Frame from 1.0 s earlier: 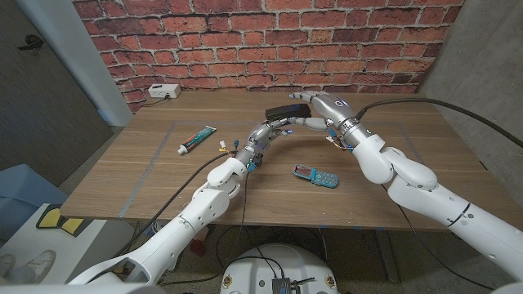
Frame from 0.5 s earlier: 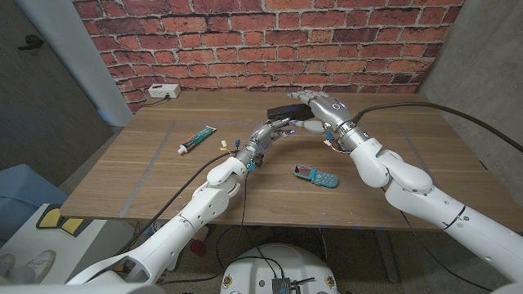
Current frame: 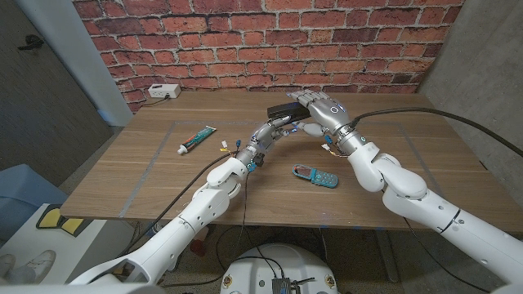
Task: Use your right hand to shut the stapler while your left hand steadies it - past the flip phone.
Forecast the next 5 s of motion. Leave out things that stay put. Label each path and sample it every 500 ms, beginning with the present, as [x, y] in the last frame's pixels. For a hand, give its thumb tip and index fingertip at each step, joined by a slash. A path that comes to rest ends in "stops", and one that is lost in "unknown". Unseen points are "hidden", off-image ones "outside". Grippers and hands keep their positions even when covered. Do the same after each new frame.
black stapler: [289, 112] [290, 112] [290, 111] [291, 111] [292, 110] [294, 110] [298, 110] [303, 110] stops
left robot hand: [290, 118]/[282, 116] [291, 117]/[283, 116] [291, 116]/[284, 115] [292, 116]/[286, 115] [294, 115]/[288, 114] [296, 115]/[291, 115] [296, 113]/[299, 116] [298, 113]/[307, 118] [299, 114]/[310, 119] stops
right robot hand: [293, 124]/[288, 95] [296, 123]/[288, 97] [299, 122]/[288, 100] [301, 121]/[289, 101] [303, 121]/[290, 100] [306, 121]/[292, 100] [309, 121]/[296, 100] [313, 120]/[300, 100] stops

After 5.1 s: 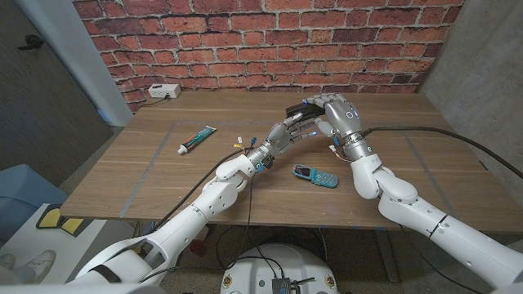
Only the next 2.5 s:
left robot hand: [302, 114]/[313, 119] [299, 115]/[311, 119] [296, 116]/[310, 119] [292, 117]/[306, 120] [290, 117]/[302, 119] [288, 118]/[302, 119]

